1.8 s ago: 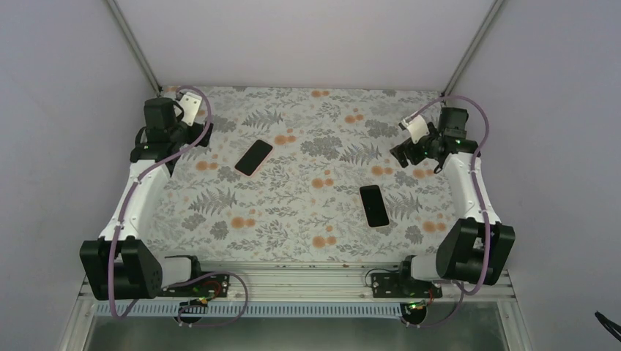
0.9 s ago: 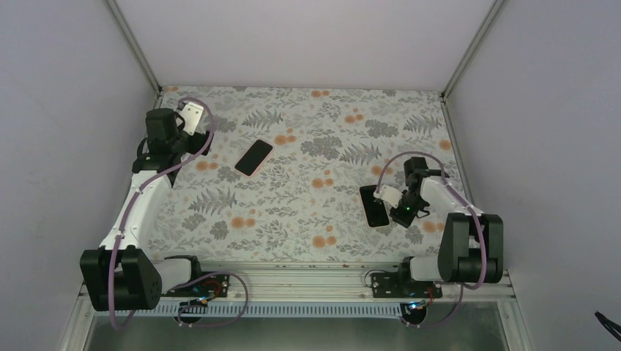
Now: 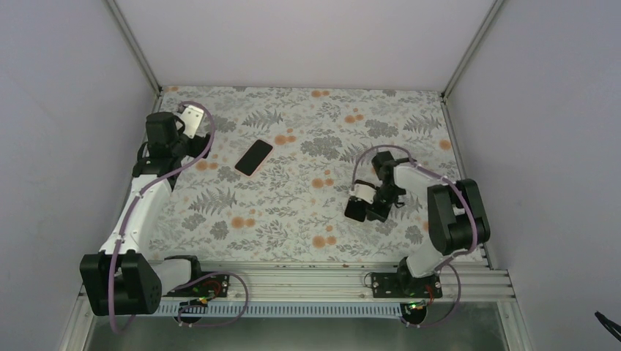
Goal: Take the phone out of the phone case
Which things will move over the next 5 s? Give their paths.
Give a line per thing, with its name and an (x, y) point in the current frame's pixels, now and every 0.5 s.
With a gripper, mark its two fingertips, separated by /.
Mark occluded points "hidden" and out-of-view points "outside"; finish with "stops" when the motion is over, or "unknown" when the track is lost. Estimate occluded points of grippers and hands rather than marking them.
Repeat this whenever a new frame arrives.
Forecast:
black phone with magenta edge: (360, 201) (330, 186) (326, 180) (323, 176) (322, 175) (322, 175) (322, 175) (322, 175) (322, 175) (321, 173) (308, 164)
cream phone case: (360, 201) (330, 186) (326, 180) (323, 176) (322, 175) (322, 175) (322, 175) (322, 175) (322, 175) (321, 173) (308, 164)
robot's left gripper: (177, 121)/(209, 134) (174, 118)/(206, 131) (174, 117)/(206, 131) (175, 119)/(207, 133) (190, 123)/(219, 141) (197, 133)/(224, 151) (200, 134)/(226, 153) (203, 138)/(228, 156) (204, 138)/(229, 156) (220, 142)/(240, 160) (261, 143)/(272, 156)
robot's right gripper: (369, 219)/(369, 219) (335, 204)/(335, 204) (315, 201)/(315, 201) (300, 192)/(302, 179) (327, 185)/(333, 161) (323, 182)/(328, 160) (323, 185)/(328, 164) (326, 188)/(331, 166) (325, 187)/(331, 168) (325, 185)/(330, 166) (306, 171)/(311, 148)

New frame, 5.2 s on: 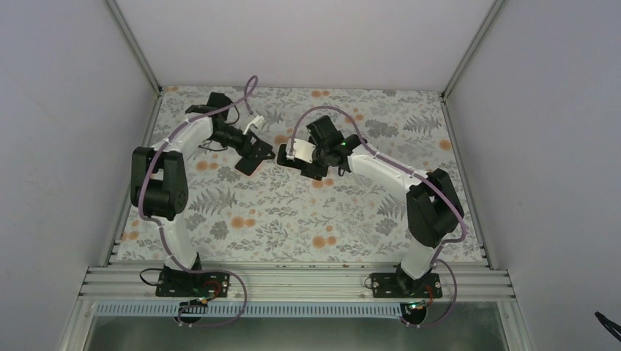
black phone with magenta edge: (302, 161) (290, 156) (289, 161) (289, 165) (281, 169) (279, 175) (282, 178) (282, 177) (281, 182) (281, 194) (284, 180)
cream phone case: (302, 161) (290, 156) (289, 161) (289, 165) (281, 169) (279, 175) (282, 178) (282, 177) (281, 182) (281, 194) (284, 180)
robot's left gripper: (266, 147)/(275, 156) (272, 151)/(278, 156) (275, 152)/(276, 154) (275, 157)/(275, 158) (270, 163)/(270, 165) (269, 170)/(269, 172) (274, 174)/(274, 176) (274, 175)/(274, 177) (273, 175)/(273, 178) (272, 190)/(272, 193) (276, 177)/(276, 179)
robot's right gripper: (303, 172)/(308, 149) (293, 168)/(299, 145) (290, 170)/(295, 147) (290, 175)/(295, 146) (313, 192)/(315, 164) (315, 193)/(316, 167) (311, 187)/(313, 163) (312, 186)/(313, 163) (313, 184)/(314, 162) (322, 168)/(327, 144) (321, 190)/(323, 163)

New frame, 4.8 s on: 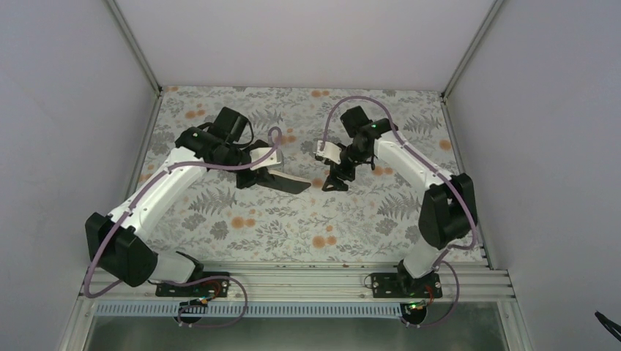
black phone with magenta edge: (282, 180) (286, 180) (286, 177) (283, 173) (282, 170) (286, 195) (288, 197) (288, 194) stops
cream phone case: (282, 180) (286, 180) (286, 177) (283, 173) (282, 170) (286, 195) (288, 197) (288, 194) stops
robot's left gripper: (273, 177)/(273, 180) (277, 176)/(277, 179) (277, 175)/(277, 177) (274, 170)/(275, 173) (273, 169)/(273, 172) (277, 192)/(276, 195) (277, 192)/(276, 195) (278, 187)/(278, 190) stops
robot's right gripper: (324, 189)/(327, 164) (318, 186)/(321, 160) (316, 183)/(321, 157) (313, 175)/(318, 150) (312, 171)/(318, 146) (309, 153)/(317, 126) (318, 177)/(320, 151) (324, 199)/(323, 173) (321, 201)/(320, 176) stops

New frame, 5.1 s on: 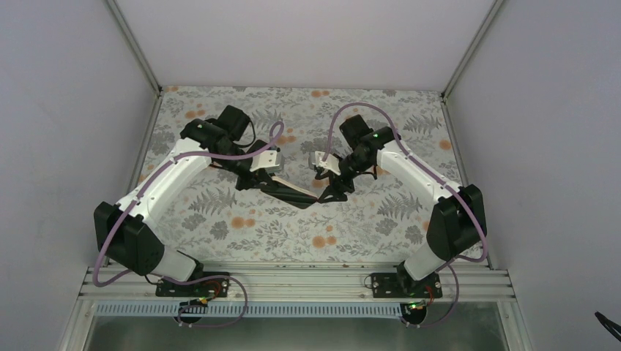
black phone with magenta edge: (288, 192) (286, 189) (283, 180) (281, 173) (279, 165) (278, 158) (275, 150) (273, 142) (289, 95) (307, 46) (313, 46)
cream phone case: (288, 192) (286, 189) (283, 180) (281, 173) (279, 165) (278, 158) (275, 150) (273, 142) (289, 95) (307, 46) (313, 46)
robot's left gripper: (278, 185)/(277, 188) (276, 183)/(276, 186) (275, 178)/(274, 181) (275, 164)/(275, 167) (273, 151)/(274, 154) (273, 147)/(274, 150) (271, 139)/(273, 144) (232, 65)/(259, 96) (244, 52)/(276, 85) (282, 62)/(311, 88) (294, 61)/(323, 86)
robot's right gripper: (319, 201)/(317, 179) (318, 196)/(317, 174) (313, 181)/(317, 158) (301, 170)/(302, 146) (288, 163)/(282, 142) (287, 157)/(284, 147) (286, 151)/(285, 150) (279, 153)/(279, 152) (306, 81)/(307, 80) (316, 56)/(317, 56) (320, 58)/(322, 57)

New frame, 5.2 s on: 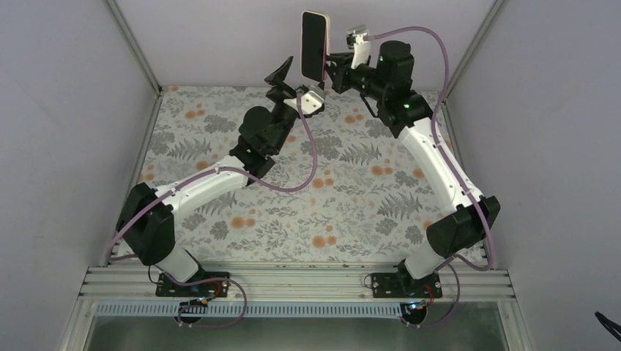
black phone with magenta edge: (314, 46) (315, 47) (313, 50) (314, 51) (310, 60) (287, 79) (221, 118) (193, 159) (202, 170) stops
cream phone case: (314, 46) (315, 47) (314, 50) (316, 51) (323, 58) (336, 78) (351, 126) (355, 154) (364, 158) stops
robot's left gripper: (292, 58)/(322, 82) (297, 61)/(322, 74) (304, 69)/(319, 72) (311, 73)/(316, 74) (313, 78)/(315, 78) (294, 92)/(296, 93) (212, 122)/(213, 124) (194, 162)/(195, 163) (206, 171)/(211, 188) (208, 130)/(220, 155) (214, 131)/(229, 149)
robot's right gripper: (321, 58)/(322, 57) (321, 55)/(323, 54) (317, 64)/(319, 63) (316, 67)/(317, 66) (320, 70)/(321, 69) (348, 86)/(350, 85) (362, 133)/(364, 132) (362, 159)/(363, 158) (369, 166)/(386, 160) (382, 140)/(410, 127) (348, 134)/(371, 118)

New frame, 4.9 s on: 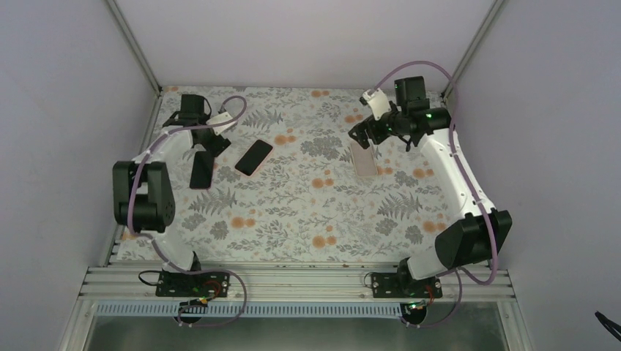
black phone in pink case: (254, 157) (254, 157) (256, 158) (268, 169) (284, 189) (287, 197) (289, 203) stops
robot's left gripper: (213, 127)/(228, 146) (214, 135)/(230, 152) (227, 135)/(241, 152) (250, 138)/(261, 156) (279, 161)/(286, 181) (276, 160)/(282, 183) (213, 109)/(235, 135) (190, 125)/(215, 147) (190, 132)/(215, 153) (194, 138)/(218, 159) (200, 141)/(223, 161)
robot's right gripper: (351, 134)/(375, 117) (343, 137)/(366, 120) (342, 139)/(366, 122) (345, 143)/(368, 126) (347, 152)/(370, 134) (352, 174)/(370, 152) (317, 211)/(318, 183) (298, 212)/(292, 186) (297, 213)/(290, 188) (299, 215)/(293, 190) (298, 209)/(294, 189)

